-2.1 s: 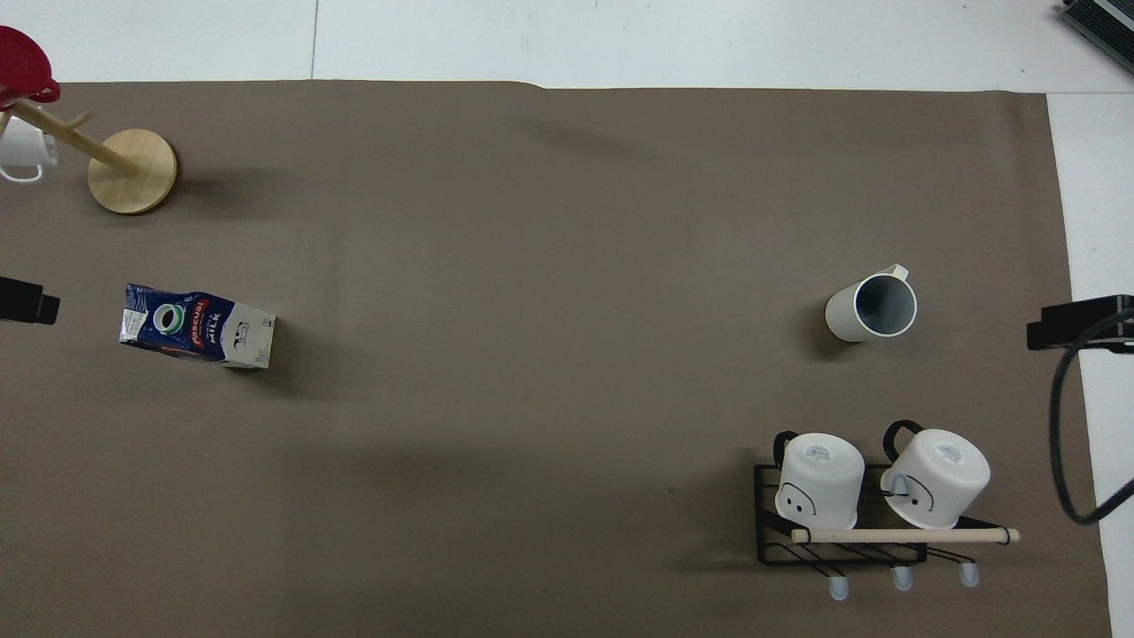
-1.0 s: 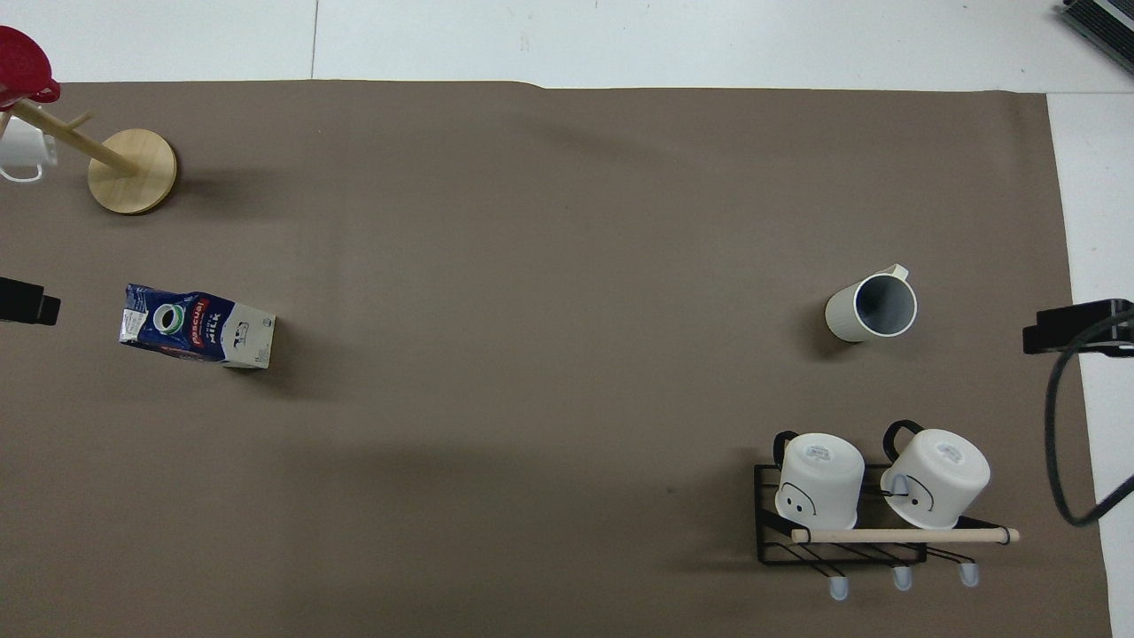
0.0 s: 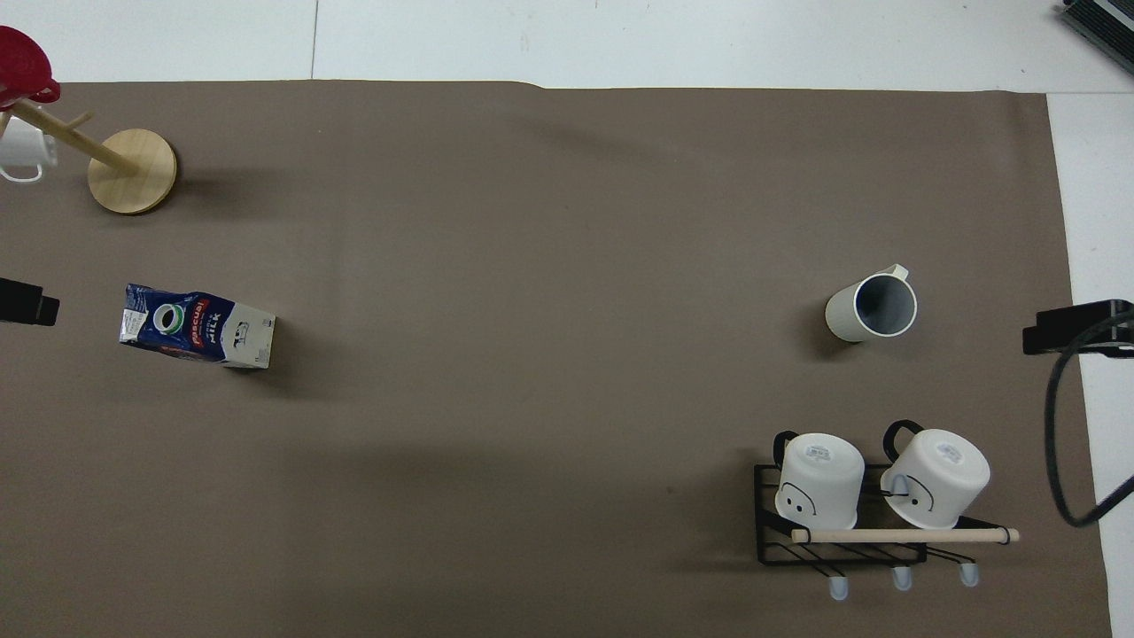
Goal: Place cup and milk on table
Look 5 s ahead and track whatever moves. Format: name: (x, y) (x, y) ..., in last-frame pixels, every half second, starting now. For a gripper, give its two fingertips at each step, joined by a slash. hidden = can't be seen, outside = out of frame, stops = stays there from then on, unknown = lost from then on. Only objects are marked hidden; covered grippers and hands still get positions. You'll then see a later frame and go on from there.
white cup with grey interior: (872, 307) (872, 307) (872, 307) (872, 307) (872, 307) (872, 307) (872, 307) (872, 307) (870, 304) (863, 289) (810, 285)
robot's right gripper: outside/(1034, 340) outside/(1034, 340) outside/(1034, 340) (1043, 319)/(951, 314) (944, 293)/(869, 299) (898, 294)/(830, 302) (875, 294)/(811, 303) (863, 298)/(814, 304) (840, 301)/(837, 301) (838, 277)/(835, 276) (795, 268)/(792, 267)

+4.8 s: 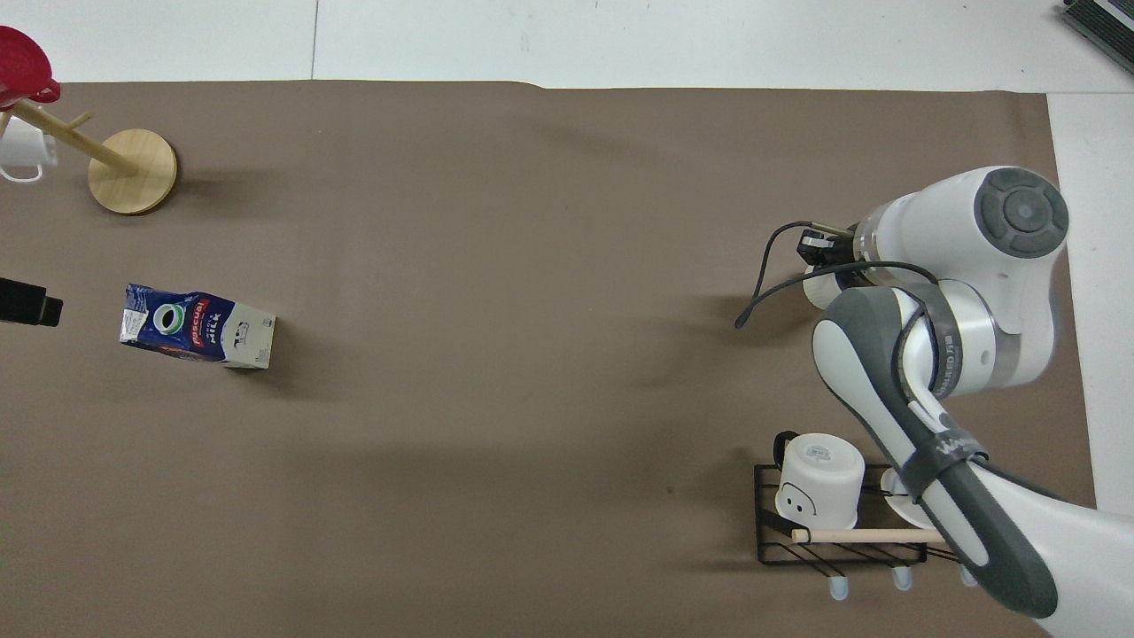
white cup with grey interior: (845, 282) (741, 292) hidden hidden hidden hidden (610, 321) stops
blue and white milk carton: (198, 326) (198, 326) (198, 326) (198, 326) (198, 326) (198, 326) (198, 323) (213, 299) (356, 298) (461, 315) (539, 327)
robot's left gripper: (42, 312)/outside (63, 295)/outside (149, 299)/(57, 289) (171, 299)/(85, 291) (184, 305)/(102, 297) (194, 315)/(115, 307) (184, 314)/(140, 310) (190, 289)/(149, 285) (343, 281)/(302, 278) (477, 311)/(438, 309) (540, 317)/(504, 316)
robot's right gripper: (822, 267)/(819, 266) (717, 280)/(714, 279) (638, 309)/(635, 308) (593, 310)/(590, 309) (591, 314)/(588, 313) (588, 313)/(586, 312) (612, 307)/(568, 286) (704, 293)/(630, 266) (857, 266)/(774, 249) (1016, 288)/(924, 274) (1115, 308)/(1013, 294)

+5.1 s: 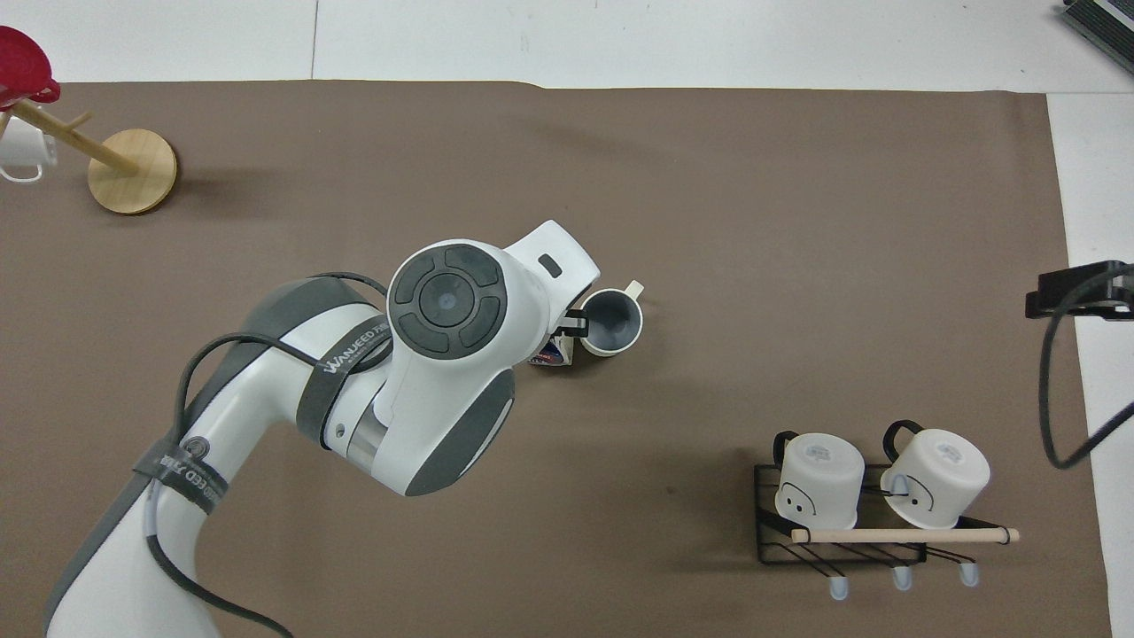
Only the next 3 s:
robot's left gripper: (545, 320)/(509, 318) (550, 322)/(508, 320) (553, 310)/(478, 308) (409, 285)/(318, 286) (194, 272)/(88, 264) (147, 275)/(33, 268) (129, 266)/(14, 261)
robot's right gripper: outside/(1035, 304) outside/(1079, 334) outside/(1086, 341) outside/(1086, 341) outside/(1081, 345) outside/(1068, 350) outside/(1064, 350)

